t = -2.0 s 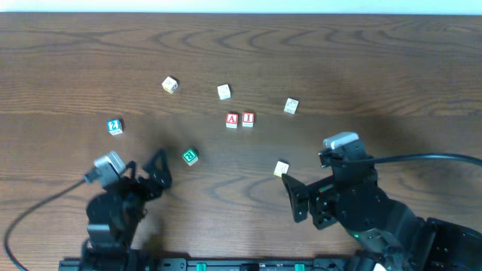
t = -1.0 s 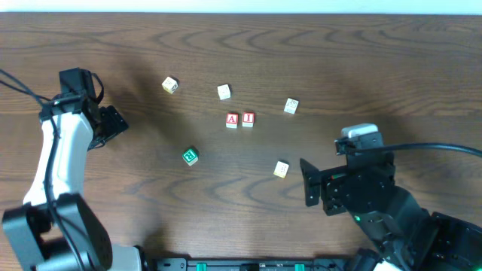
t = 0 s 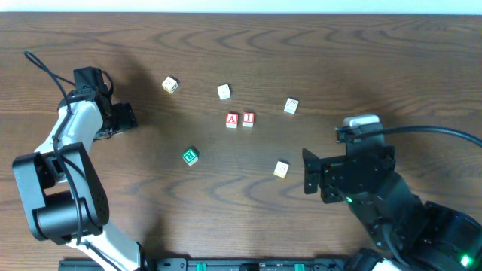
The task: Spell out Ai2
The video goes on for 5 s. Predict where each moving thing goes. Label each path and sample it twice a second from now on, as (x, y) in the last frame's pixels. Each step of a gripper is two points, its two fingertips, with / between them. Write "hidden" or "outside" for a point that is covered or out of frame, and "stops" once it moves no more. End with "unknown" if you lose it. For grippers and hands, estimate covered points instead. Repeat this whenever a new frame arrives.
blue 2 block: (114, 126) (114, 126) (115, 125) (118, 116) hidden hidden hidden hidden hidden hidden hidden
robot's left gripper: (102, 122)/(132, 113) (110, 120)/(127, 115) (114, 119)/(124, 116) (115, 121)/(124, 118) (165, 66)/(175, 65) (258, 104)/(267, 106) (271, 113)/(279, 115) (268, 108)/(276, 110) (268, 110)/(276, 111) (267, 112)/(276, 114) (270, 115)/(278, 116)
robot's right gripper: (306, 151)/(357, 143) (303, 151)/(355, 142) (304, 151)/(355, 142) (304, 151)/(355, 142) (335, 149)/(392, 141) (398, 174)/(459, 167) stops

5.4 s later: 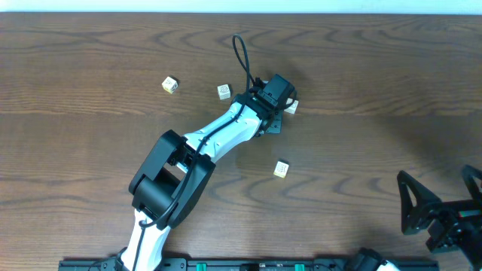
robot's left gripper: (269, 118)/(277, 119) (270, 115)/(278, 116) (265, 114)/(281, 116) (267, 109)/(284, 112) (247, 61)/(247, 61) (176, 53)/(176, 53) (191, 94)/(191, 94) (212, 107)/(213, 107) (213, 109)/(214, 109) (215, 108)/(215, 108) (219, 108)/(220, 108)
robot's right gripper: (400, 172)/(461, 167) (400, 172)/(461, 167) (400, 172)/(461, 167) (400, 172)/(461, 167) (389, 157)/(389, 157) (308, 107)/(308, 107) (311, 102)/(311, 102) (287, 117)/(287, 117) (281, 121)/(281, 121) (280, 119)/(280, 119) (277, 116)/(277, 116)

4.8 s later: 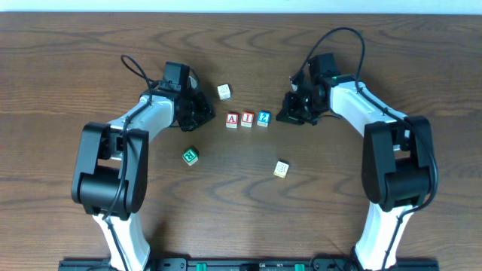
robot's left gripper: (218, 109)/(219, 109) (221, 109)/(222, 109) (226, 111)/(226, 110) (228, 110)/(229, 109) (229, 110)/(230, 110) (231, 110)/(231, 110) (231, 111)/(231, 111) (230, 114)/(230, 114) (230, 114)/(231, 114) (231, 115)/(231, 115) (220, 95)/(221, 95)
robot's right gripper: (278, 118)/(278, 118) (273, 114)/(273, 114) (270, 117)/(270, 117) (264, 118)/(264, 118) (263, 117)/(263, 117) (262, 118)/(262, 118) (262, 118)/(262, 118) (262, 119)/(262, 119) (262, 119)/(262, 119) (263, 120)/(263, 120) (278, 100)/(278, 100)

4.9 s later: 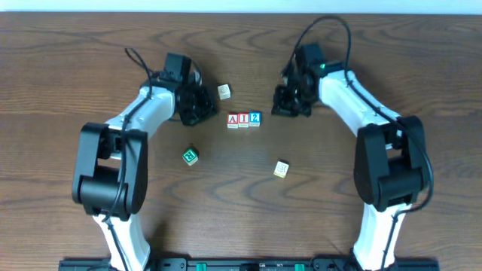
robot's left gripper: (222, 106)/(223, 106) (205, 75)/(206, 75) (192, 79)/(232, 87) (191, 80)/(231, 88) (106, 122)/(161, 140) (131, 159)/(173, 174) (133, 162)/(171, 169) (129, 163)/(168, 168) stops
robot's right gripper: (274, 112)/(274, 112) (315, 83)/(315, 83) (318, 109)/(363, 109) (318, 109)/(364, 110) (318, 109)/(364, 110) (318, 109)/(364, 110) (318, 109)/(364, 110) (318, 109)/(364, 110) (318, 109)/(364, 110) (343, 105)/(395, 103) (349, 170)/(393, 170)

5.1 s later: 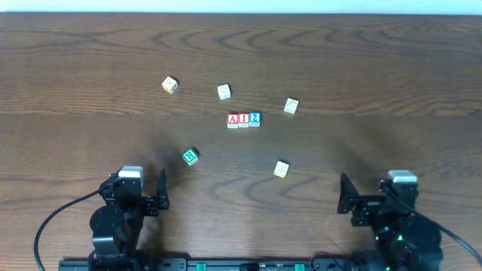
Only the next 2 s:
robot's right gripper: (345, 174)/(387, 173) (334, 184)/(373, 184) (329, 191)/(366, 191) stops

